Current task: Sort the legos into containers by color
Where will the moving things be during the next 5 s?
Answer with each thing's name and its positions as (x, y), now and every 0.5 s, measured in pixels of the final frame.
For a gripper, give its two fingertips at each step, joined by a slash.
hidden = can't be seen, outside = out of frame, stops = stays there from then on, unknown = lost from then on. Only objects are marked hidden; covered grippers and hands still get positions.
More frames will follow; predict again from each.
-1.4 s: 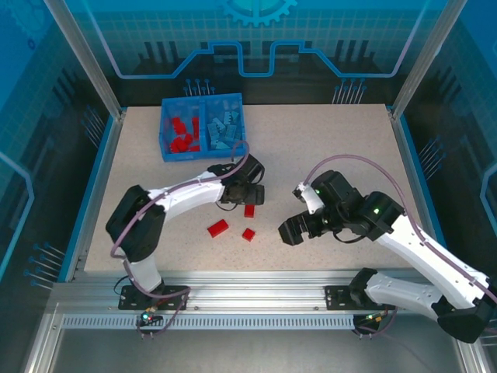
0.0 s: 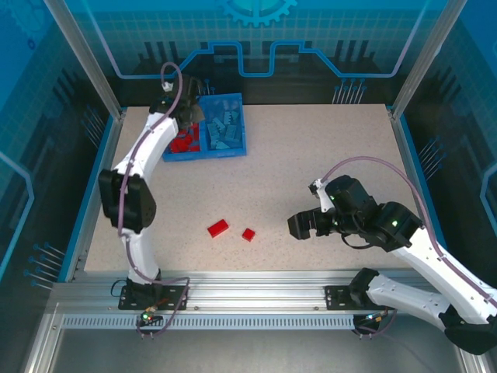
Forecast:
red rectangular lego brick: (218, 228) (218, 228) (218, 228) (218, 228) (218, 228) (215, 230) hidden hidden hidden (186, 127) hidden
robot's left gripper: (184, 118)/(192, 115) (180, 115)/(190, 111) (181, 119)/(192, 114) (199, 195)/(214, 194) (208, 221)/(232, 225) (212, 225)/(223, 226) (210, 232)/(218, 232) (211, 210)/(219, 210) (181, 133)/(189, 131) (176, 119)/(187, 116) (174, 122)/(189, 116)
robot's right gripper: (292, 223)/(318, 215) (296, 220)/(323, 213) (291, 217)/(318, 210) (286, 214)/(313, 205) (281, 215)/(307, 206) (281, 215)/(307, 206) (279, 215)/(305, 206) (279, 215)/(305, 207) (279, 213)/(305, 206) (285, 211)/(310, 203) (281, 210)/(307, 203)

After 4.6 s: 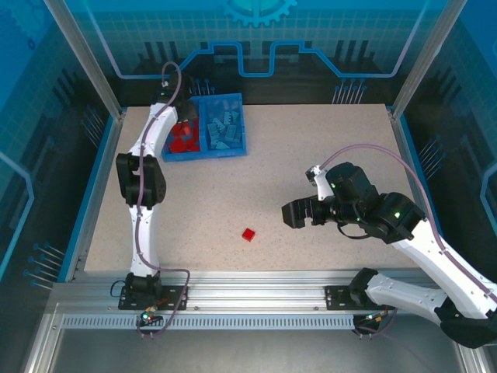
small red square lego brick: (248, 235) (248, 235) (248, 235) hidden hidden hidden (178, 138) hidden (174, 135) stops
robot's left gripper: (175, 118)/(188, 115) (185, 127)/(201, 122) (238, 207)/(255, 215) (243, 229)/(257, 238) (245, 225)/(253, 228) (197, 154)/(206, 152) (172, 134)/(183, 129) (175, 139)/(190, 133) (163, 176)/(191, 173) (155, 191)/(182, 189) (162, 177)/(187, 177)
robot's right gripper: (285, 211)/(311, 203) (280, 209)/(306, 202) (278, 207)/(304, 200) (282, 210)/(307, 202) (280, 211)/(306, 204) (284, 211)/(309, 203) (287, 211)/(312, 203) (296, 204)/(325, 197) (333, 189)/(362, 189) (326, 181)/(352, 180) (325, 175)/(351, 173)

